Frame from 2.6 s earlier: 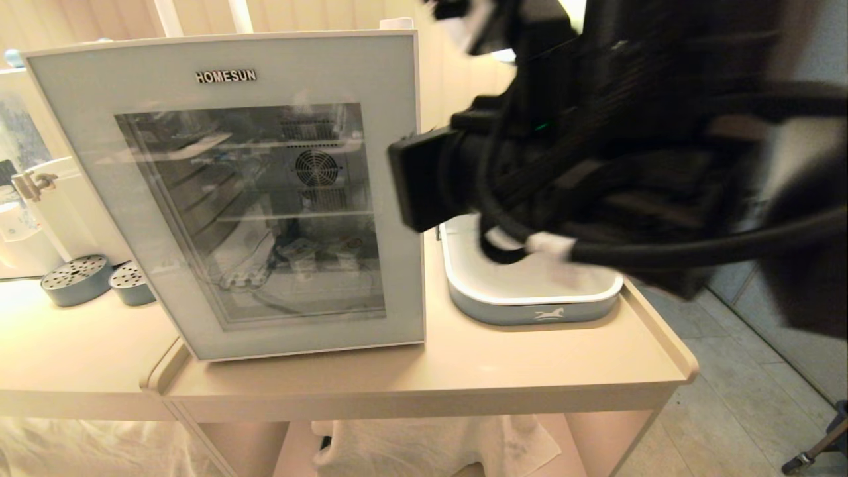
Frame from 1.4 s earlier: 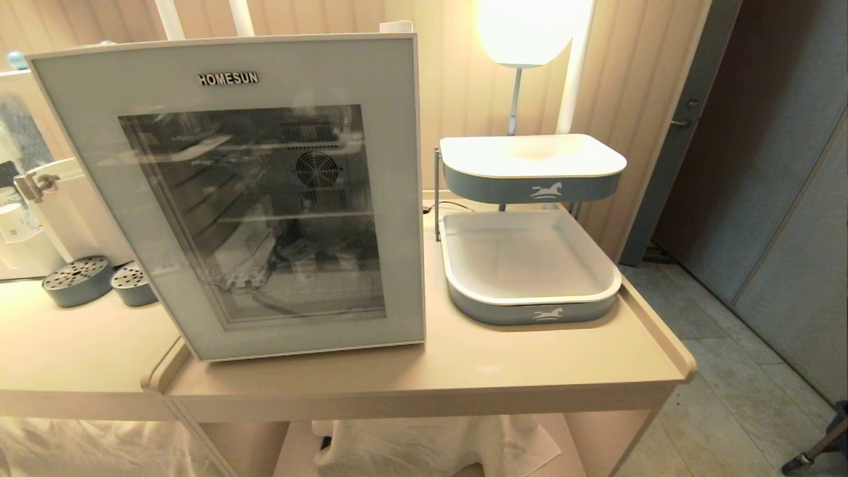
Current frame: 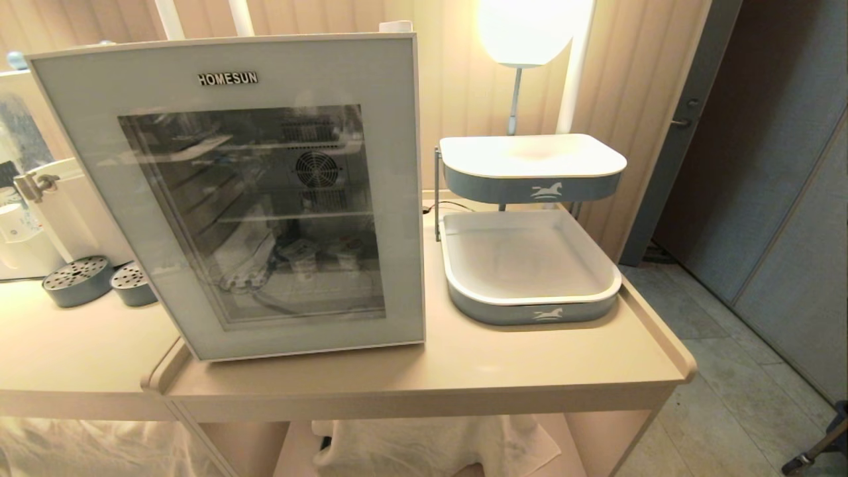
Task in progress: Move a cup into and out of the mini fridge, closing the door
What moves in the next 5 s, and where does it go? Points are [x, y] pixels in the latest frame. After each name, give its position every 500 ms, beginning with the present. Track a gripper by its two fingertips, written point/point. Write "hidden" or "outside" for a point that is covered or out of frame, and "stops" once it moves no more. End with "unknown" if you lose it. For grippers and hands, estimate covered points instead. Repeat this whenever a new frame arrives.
mini fridge glass door: [261, 197] [292, 196] [375, 194] [453, 192] [485, 191] stops
white yogurt cup: [301, 260] [324, 260] [375, 259] [424, 257] [444, 256] stops
robot's left gripper: outside outside outside outside outside outside outside outside outside outside [43, 19]/[46, 16]

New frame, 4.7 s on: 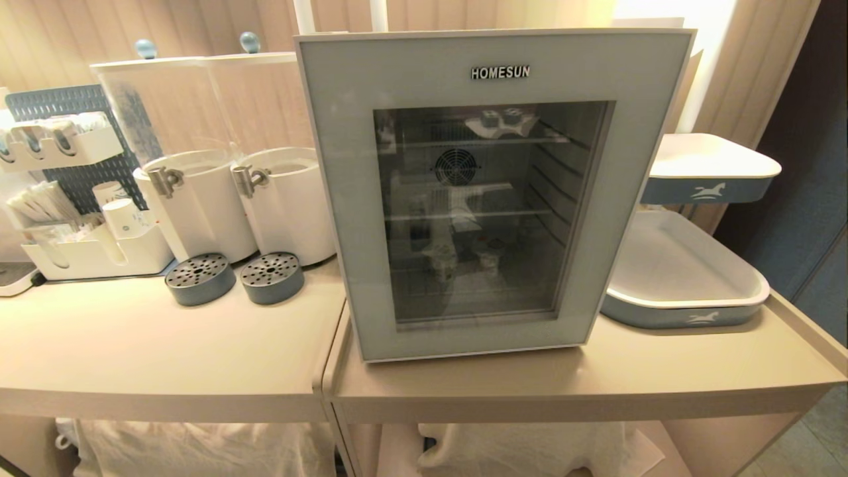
mini fridge glass door: [486, 195] [486, 194] [486, 193] [486, 193] [487, 193] [488, 193] [489, 193] [491, 214] [549, 250] [720, 281] [732, 268]
robot's left gripper: outside [147, 72]/[149, 62] [276, 200]/[253, 199] [343, 235]/[318, 247] [346, 252]/[317, 266] [317, 236]/[301, 253] [357, 238]/[346, 254] [358, 271]/[338, 293] [354, 371]/outside [255, 393]/outside [1, 319]/[13, 317]

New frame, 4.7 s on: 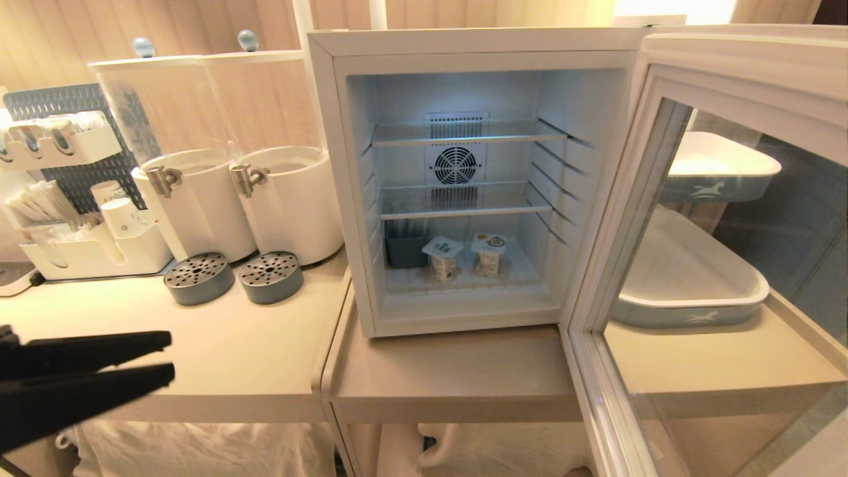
mini fridge glass door: [729, 272] [735, 265] [735, 265] [735, 265] [735, 265] [732, 263] [715, 250] [719, 236] [736, 220] [758, 213] [773, 226]
white yogurt cup: [444, 258] [444, 258] [444, 258] [444, 258] [444, 258] [444, 255] [443, 238] [462, 226] [495, 217] [527, 212] [541, 220]
robot's left gripper: [168, 332]/[170, 363] outside outside outside outside outside stops

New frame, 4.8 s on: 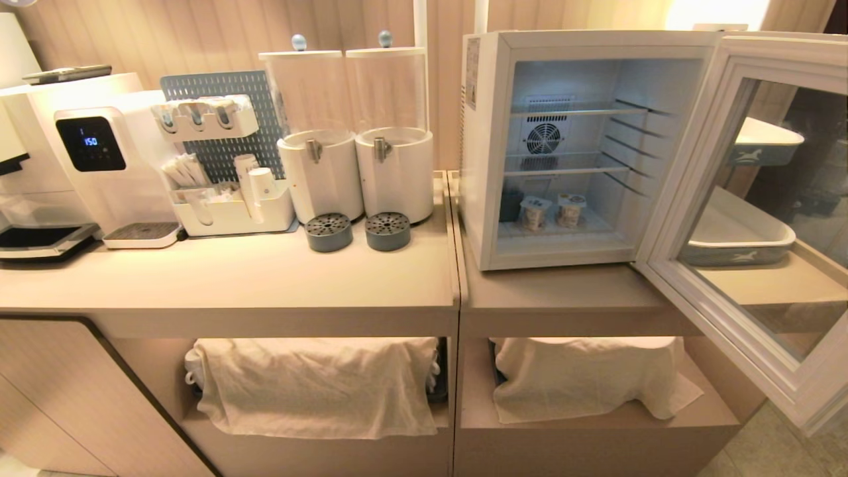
mini fridge glass door: [765, 215] [787, 243] [791, 247] stops
white yogurt cup: [535, 212] [550, 232] [553, 235] [554, 237] [554, 237] [554, 237] [554, 237] [554, 237] [554, 237] [559, 236] [644, 224]
robot's right gripper: outside outside outside outside [662, 268]/[663, 268] [571, 247]/[572, 247] [541, 258]/[567, 252] [536, 253]/[575, 245] [533, 238]/[576, 233] [537, 237]/[573, 233] [553, 235]/[567, 233]

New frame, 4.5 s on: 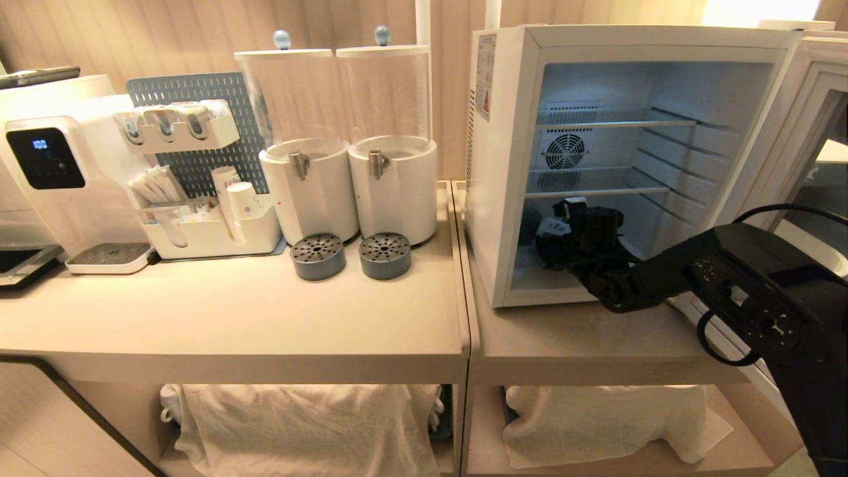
mini fridge glass door: [792, 249] [792, 249] [792, 249] [793, 249] [796, 240] [799, 232] [804, 234] [810, 236] [816, 240] [826, 255] [832, 272]
white yogurt cup: [554, 237] [639, 225] [724, 213] [803, 201] hidden hidden hidden hidden hidden hidden hidden
robot's right gripper: [536, 237]/[575, 233] [552, 235]/[566, 233] [579, 232]/[597, 229] [780, 207]/[818, 208] outside stops

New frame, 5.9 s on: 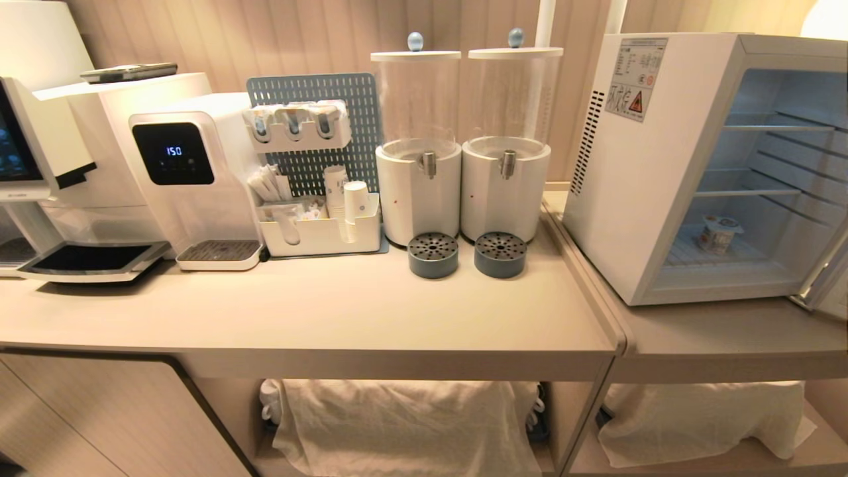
white yogurt cup: hidden [636, 255] [536, 268] [507, 288] [500, 304] [508, 298] [515, 297] [521, 296] [524, 294] [517, 292] [514, 294]
robot's right gripper: outside [623, 270]/[633, 265] [517, 267]/[530, 264] [506, 303]/[519, 299] [493, 334]/[504, 328] [509, 323]/[520, 318] [513, 320]/[524, 315] [517, 322]/[529, 317] [517, 320]/[530, 315] [507, 321]/[534, 311] [525, 312]/[566, 297]

